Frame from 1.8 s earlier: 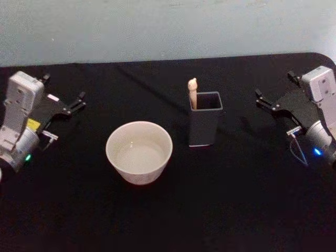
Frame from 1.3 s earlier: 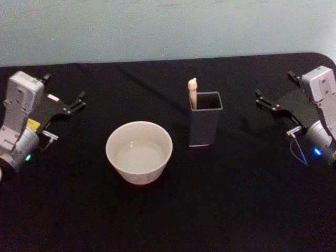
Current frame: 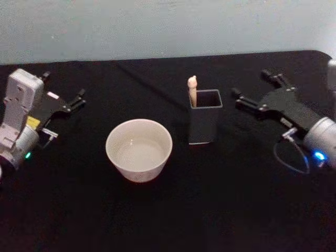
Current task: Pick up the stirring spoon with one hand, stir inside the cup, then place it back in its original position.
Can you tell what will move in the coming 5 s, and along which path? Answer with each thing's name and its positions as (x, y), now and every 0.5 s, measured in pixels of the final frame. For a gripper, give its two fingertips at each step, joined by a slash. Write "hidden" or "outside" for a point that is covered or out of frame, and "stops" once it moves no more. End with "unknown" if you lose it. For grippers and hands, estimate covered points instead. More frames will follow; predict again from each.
metal spoon with beige handle: (194, 104) (194, 104) (194, 104) (194, 104) (194, 104) (194, 104) (194, 104) (194, 104) (197, 98) (201, 89) (205, 75)
right gripper: (234, 91)/(264, 72) (200, 105)/(224, 85) (187, 97)/(212, 78) (178, 93)/(203, 75) (176, 94)/(201, 76) (177, 94)/(200, 78) (181, 92)/(197, 81) (185, 90)/(195, 84) (190, 82)/(198, 78) (195, 72)/(203, 67) (199, 55)/(208, 50)

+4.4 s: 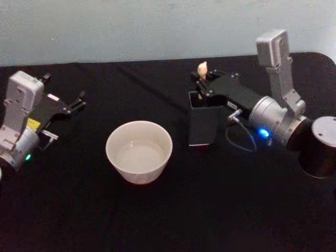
metal spoon with beige handle: (201, 92) (204, 78) (207, 64) (191, 67) (171, 77) (162, 97) (153, 117) (148, 130) (146, 139) (139, 139) (140, 130)
right gripper: (194, 75)/(202, 71) (198, 58)/(207, 54) (202, 41)/(212, 37) (185, 44)/(194, 39) (164, 55)/(174, 50) (154, 77)/(163, 71) (144, 98)/(151, 93) (138, 113)/(146, 107) (135, 122)/(143, 117) (127, 123)/(135, 118) (129, 113)/(136, 108)

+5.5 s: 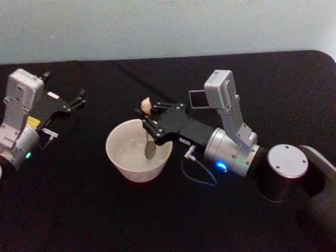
metal spoon with beige handle: (148, 129) (146, 137) (136, 135) (139, 125) (147, 128) (145, 137) (137, 140) (140, 133) (145, 132) (146, 137) (135, 145)
right gripper: (138, 111)/(145, 106) (135, 120)/(143, 114) (124, 118)/(133, 112) (127, 108)/(135, 103) (136, 111)/(144, 106) (133, 120)/(142, 115) (125, 124)/(133, 118) (128, 116)/(136, 111) (134, 115)/(142, 109) (134, 121)/(143, 115) (122, 130)/(131, 124)

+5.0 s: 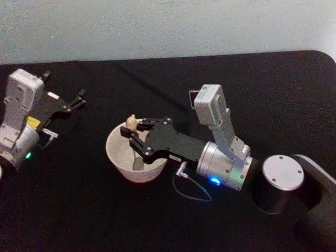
metal spoon with beige handle: (135, 145) (135, 135) (140, 130) (143, 119) (146, 104) (153, 88) (178, 75) (199, 72) (208, 76) (209, 81) (207, 90)
right gripper: (122, 130)/(131, 124) (123, 118)/(131, 112) (128, 113)/(136, 108) (132, 102)/(141, 96) (135, 85)/(145, 80) (143, 69)/(153, 63) (170, 54)/(180, 49) (194, 50)/(203, 44) (203, 55)/(213, 49) (205, 60)/(214, 55) (202, 70)/(211, 65)

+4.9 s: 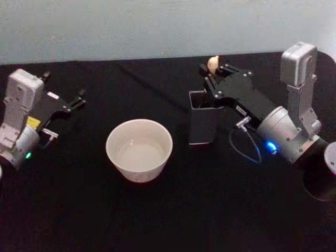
metal spoon with beige handle: (207, 88) (205, 97) (205, 100) (204, 102) (203, 103) (195, 115) stops
right gripper: (203, 68)/(212, 63) (200, 77)/(209, 72) (200, 81)/(209, 76) (199, 82)/(209, 76) (197, 82)/(209, 75) (190, 86)/(215, 71) (187, 89)/(219, 71) (209, 90)/(241, 75) (230, 91)/(264, 79) (239, 91)/(273, 79) (239, 89)/(273, 77)

